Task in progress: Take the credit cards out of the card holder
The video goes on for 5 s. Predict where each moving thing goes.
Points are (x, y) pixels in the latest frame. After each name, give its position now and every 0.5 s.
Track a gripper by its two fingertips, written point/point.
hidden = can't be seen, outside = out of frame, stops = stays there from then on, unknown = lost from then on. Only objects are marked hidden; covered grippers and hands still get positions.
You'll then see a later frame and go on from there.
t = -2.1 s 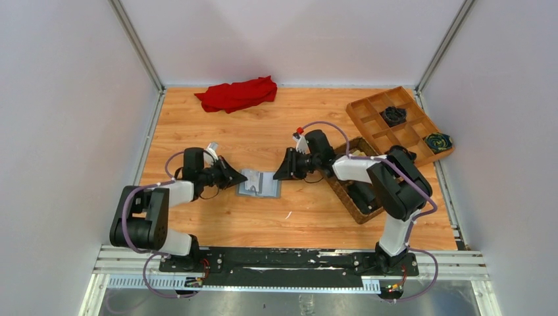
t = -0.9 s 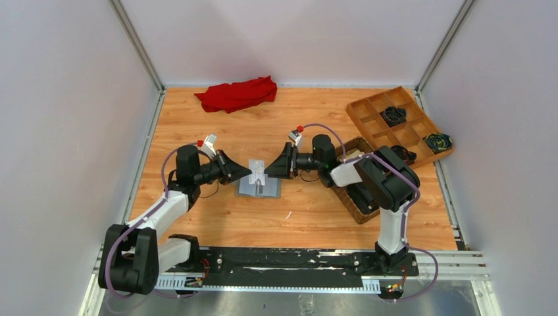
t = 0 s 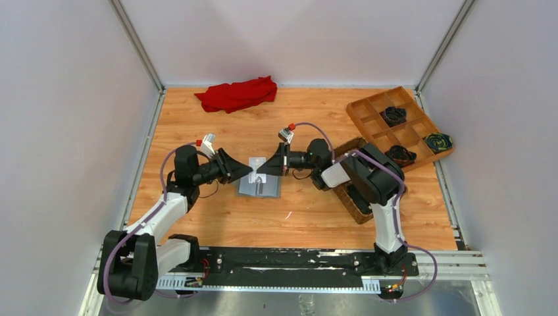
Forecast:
white credit card: (257, 170) (326, 136) (380, 182) (382, 185) hidden hidden hidden hidden hidden hidden hidden
robot's left gripper: (251, 171)/(253, 169) (250, 171)/(254, 165) (251, 171)/(255, 166) (251, 172)/(255, 166) (251, 172)/(256, 167) (252, 172)/(256, 167) (258, 178)/(263, 173) (252, 180)/(257, 174) (248, 187)/(254, 181) stops
robot's right gripper: (257, 173)/(257, 173) (323, 138)/(323, 138) (394, 161)/(394, 161) (388, 172)/(388, 172) (382, 180)/(388, 178) (374, 167)/(381, 165) (300, 166)/(305, 165) (272, 179)/(276, 180) (269, 183)/(273, 185) (264, 182)/(268, 183) (261, 183)/(265, 183)

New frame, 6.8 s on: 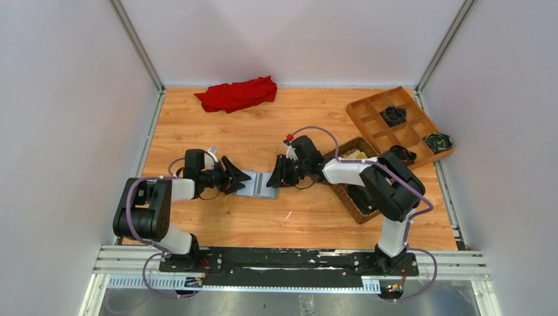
robot's right gripper: (266, 185)/(271, 186) (266, 186)/(271, 187) (263, 184)/(268, 185) (255, 183)/(259, 183) (260, 183)/(265, 184) (261, 183)/(265, 184) (260, 183)/(264, 184) (255, 182)/(260, 184) (252, 179)/(256, 181) (256, 181)/(260, 183) (259, 181)/(263, 183)

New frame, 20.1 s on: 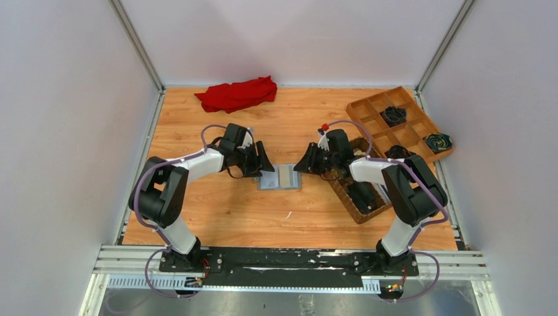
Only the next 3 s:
robot's left gripper: (263, 174)/(275, 170) (263, 176)/(274, 171) (267, 178)/(278, 173) (270, 178)/(281, 173) (273, 175)/(284, 171) (282, 171)/(293, 167) (291, 178)/(301, 174)
robot's right gripper: (294, 168)/(298, 169) (297, 172)/(301, 173) (298, 174)/(302, 175) (297, 173)/(301, 174) (297, 171)/(301, 172) (300, 161)/(304, 162) (311, 156)/(316, 156)

